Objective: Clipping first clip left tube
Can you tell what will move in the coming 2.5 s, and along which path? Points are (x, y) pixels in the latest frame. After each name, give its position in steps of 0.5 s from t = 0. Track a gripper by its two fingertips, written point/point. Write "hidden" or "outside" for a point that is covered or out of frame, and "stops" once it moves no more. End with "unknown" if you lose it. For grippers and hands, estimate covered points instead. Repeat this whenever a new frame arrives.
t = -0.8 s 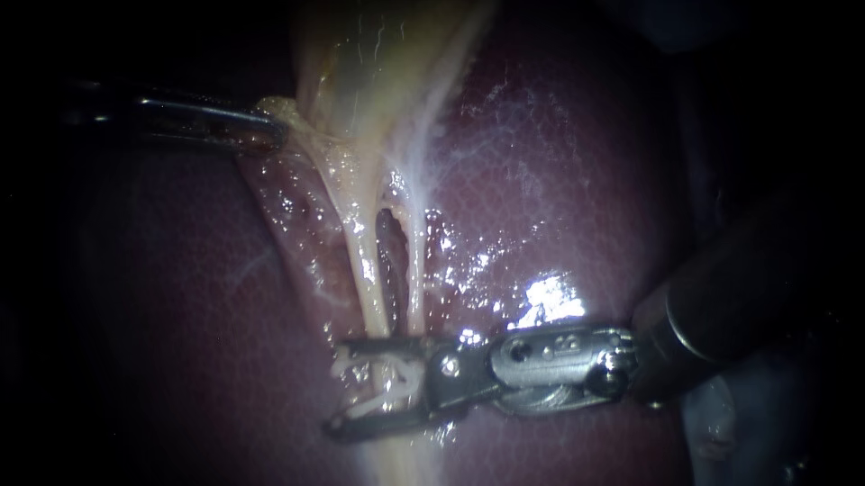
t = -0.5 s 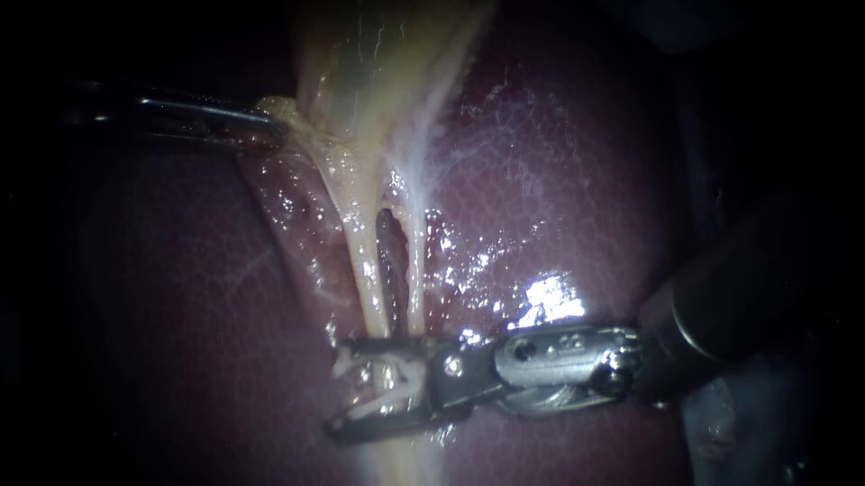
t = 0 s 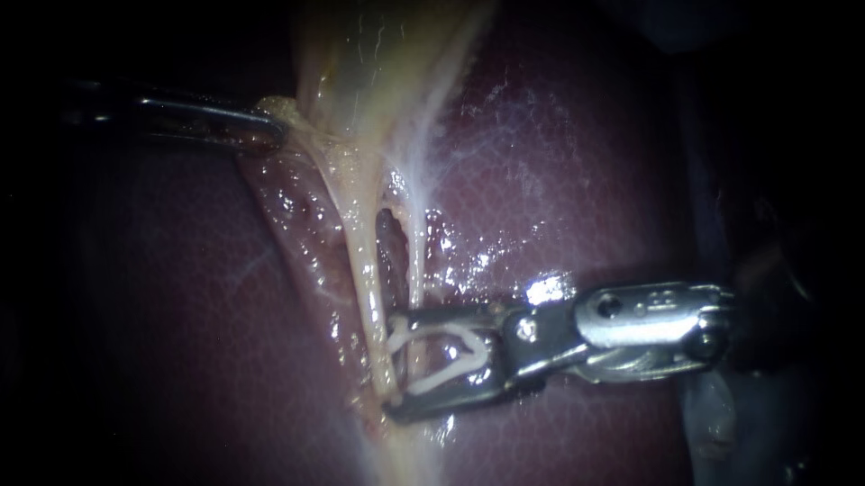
white surgical clip: (441, 356) (433, 350) (426, 343) (414, 347) (393, 366) (373, 386)
right gripper: (392, 323)/(385, 410) (388, 321)/(383, 400) (385, 319)/(381, 390) (371, 326)/(372, 391) (344, 348)/(352, 411) (316, 370)/(333, 431)

